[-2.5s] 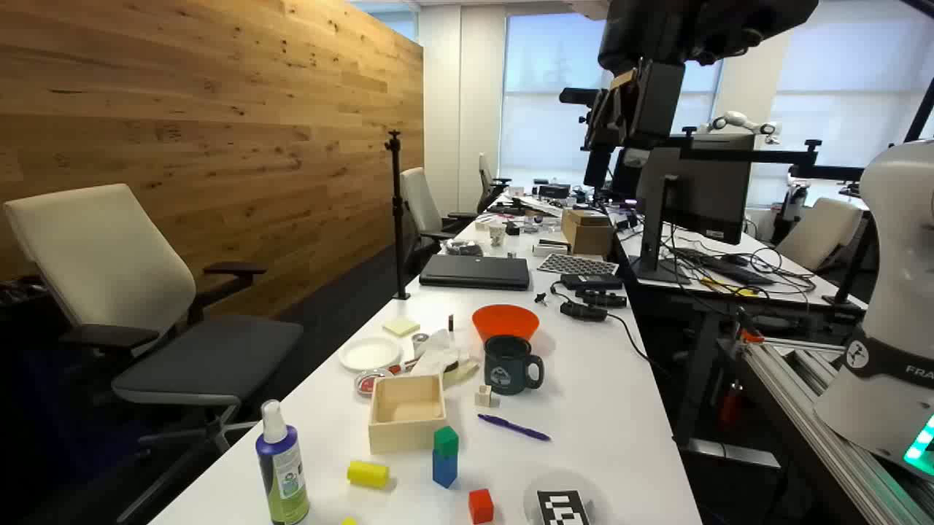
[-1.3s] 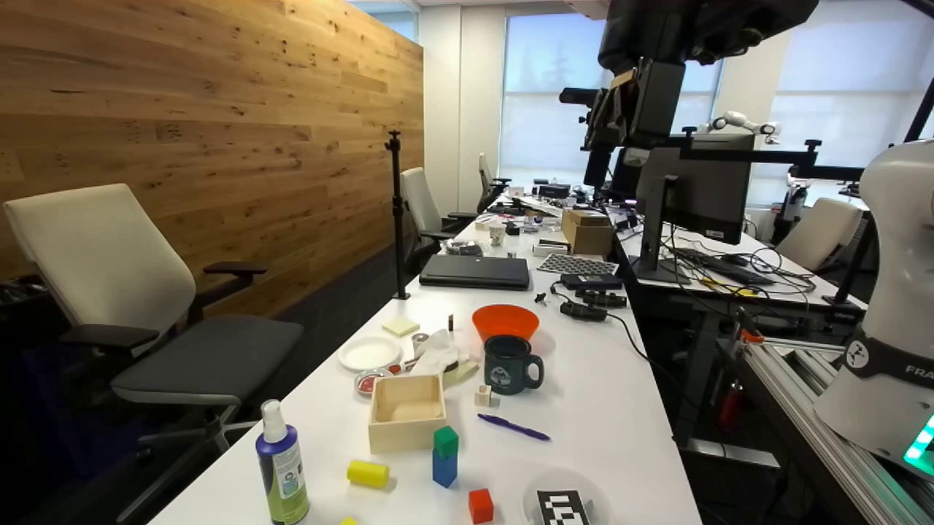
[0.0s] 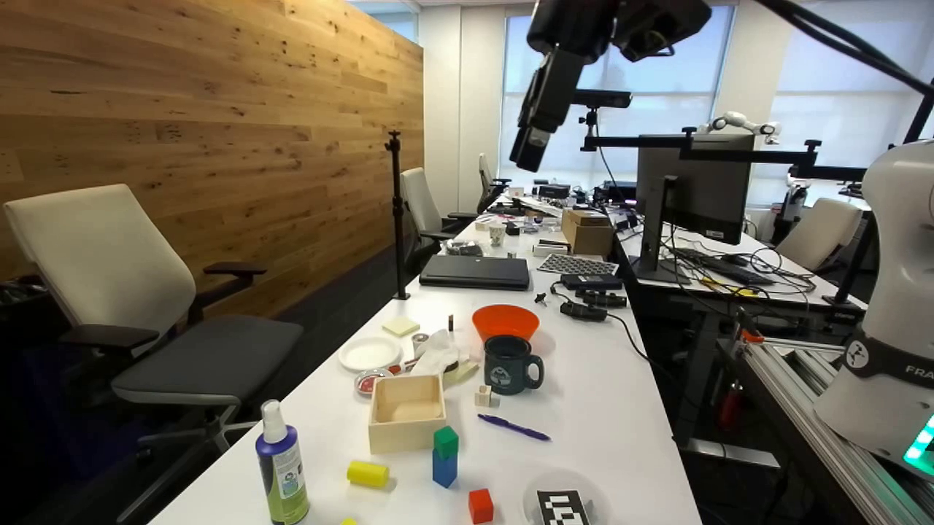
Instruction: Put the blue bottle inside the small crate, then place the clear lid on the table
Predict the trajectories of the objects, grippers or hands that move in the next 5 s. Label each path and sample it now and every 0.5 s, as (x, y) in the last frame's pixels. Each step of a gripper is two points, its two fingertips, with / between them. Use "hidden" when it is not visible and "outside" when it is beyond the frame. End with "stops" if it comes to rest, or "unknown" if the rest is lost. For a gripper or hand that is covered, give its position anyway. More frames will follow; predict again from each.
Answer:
gripper: (517, 161)/(525, 168) (411, 166)/(411, 177) (337, 179)/(333, 192) (322, 229)/(320, 249) (310, 272)/(310, 295) (311, 271)/(305, 296) (310, 297)/(303, 326) (322, 346)/(316, 378) (325, 383)/(325, 417) (323, 382)/(325, 415) (332, 393)/(331, 428)

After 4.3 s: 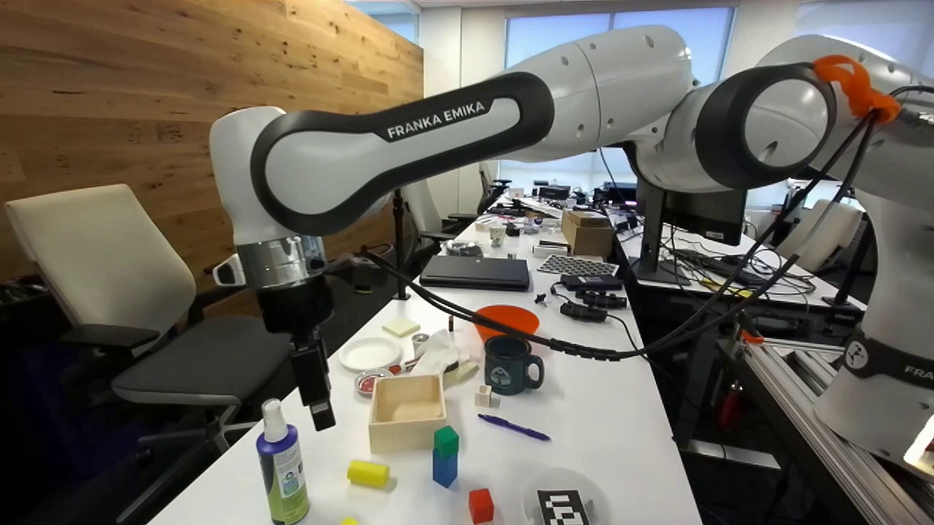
blue spray bottle with green label: (282, 468) (282, 468) (282, 468) (280, 468) (273, 469) (271, 457) (260, 402) (254, 368) (278, 382) (317, 380) (349, 377)
gripper: (325, 390)/(328, 424) (325, 384)/(326, 417) (332, 394)/(331, 429) (305, 407)/(290, 452) (283, 419)/(258, 469) (270, 428)/(252, 458) (258, 373)/(237, 399) (259, 329)/(226, 348) (295, 363)/(259, 378) (331, 352)/(299, 359) (347, 328)/(313, 333)

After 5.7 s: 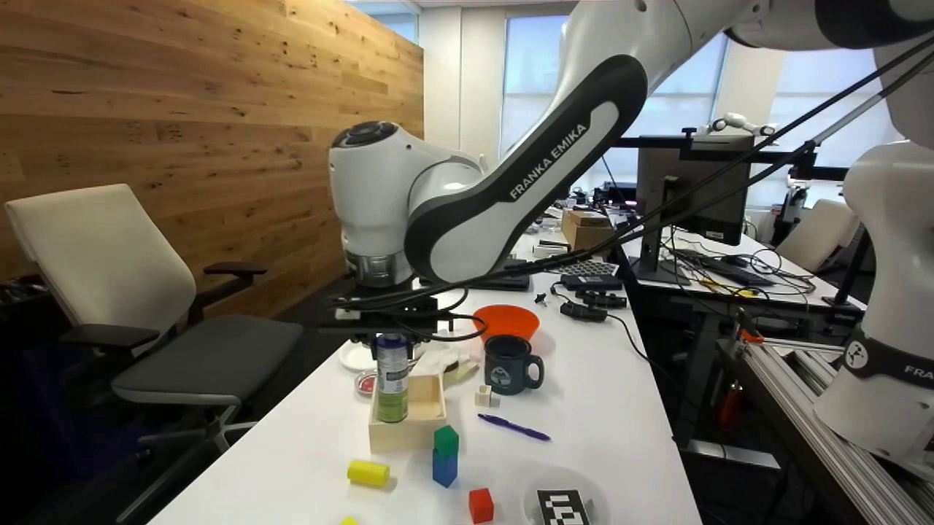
blue spray bottle with green label: (391, 373) (400, 347) (409, 321) (408, 327) (399, 354) (396, 371) (404, 385) (407, 386) stops
gripper: (408, 354)/(377, 354) (463, 322)/(436, 324) (435, 287)/(409, 293) (415, 312)/(389, 318) (408, 338)/(382, 346) (404, 350)/(378, 359) (413, 365)/(388, 375) (415, 366)/(391, 377) (408, 346)/(367, 365) (358, 313)/(309, 329) (350, 360)/(296, 384)

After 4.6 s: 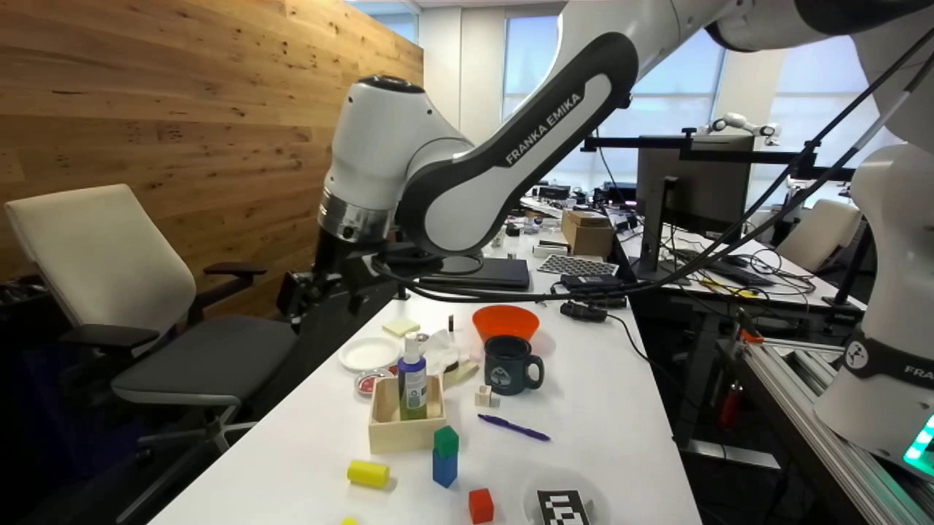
gripper: (350, 313)/(299, 329) (359, 370)/(307, 396) (402, 399)/(371, 426) (421, 388)/(398, 422) (467, 419)/(453, 464) (503, 440)/(494, 489) (501, 442)/(492, 491) (516, 458)/(509, 508) (525, 442)/(518, 492) (558, 445)/(555, 495) (568, 451)/(566, 501)

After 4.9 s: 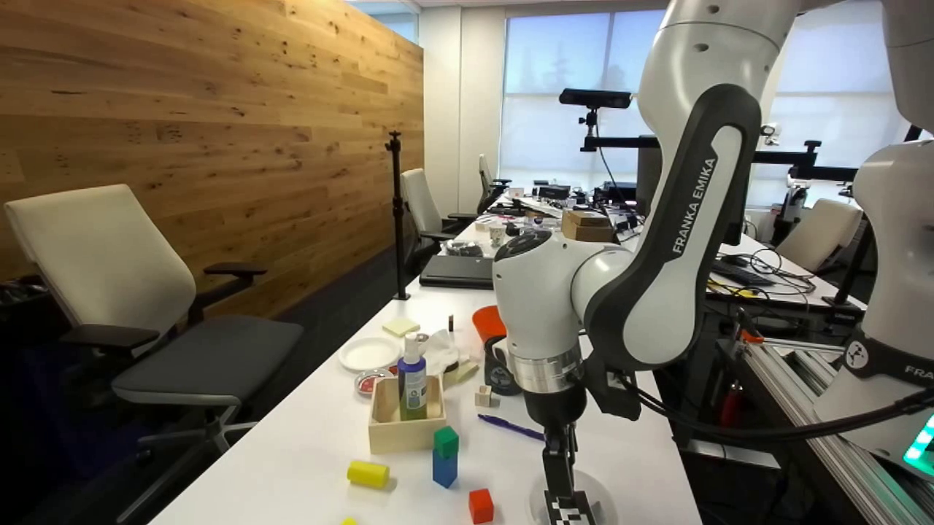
clear lid with marker tag: (572, 508) (569, 506) (566, 514) (564, 520) stops
gripper: (569, 451)/(567, 501) (565, 463)/(564, 499) (566, 482)/(566, 490) (564, 492)/(564, 498) (563, 497)/(563, 502) (552, 492)/(552, 498) (557, 484)/(558, 489) (565, 485)/(566, 499) (566, 490)/(566, 494) stops

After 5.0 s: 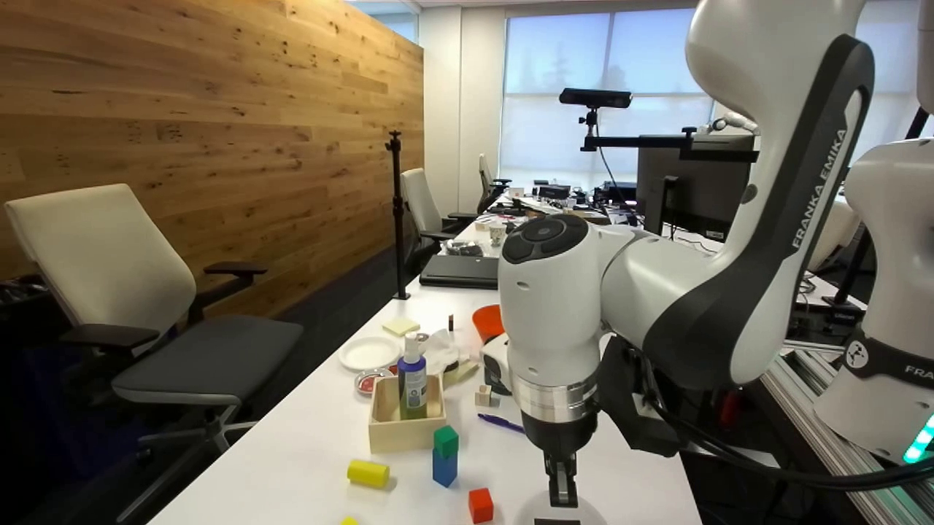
clear lid with marker tag: (560, 524) (558, 518) (556, 513) (548, 521) (549, 523) (549, 521) (553, 520) (563, 520) (549, 519) (537, 504) (538, 488)
gripper: (560, 492)/(561, 496) (560, 470)/(560, 483) (556, 474)/(556, 477) (549, 479)/(549, 483) (549, 489)/(549, 493) (551, 477)/(551, 480) (558, 483)/(558, 486) (569, 481)/(569, 484) (551, 482)/(551, 485) (542, 471)/(541, 473) (551, 460)/(550, 462)

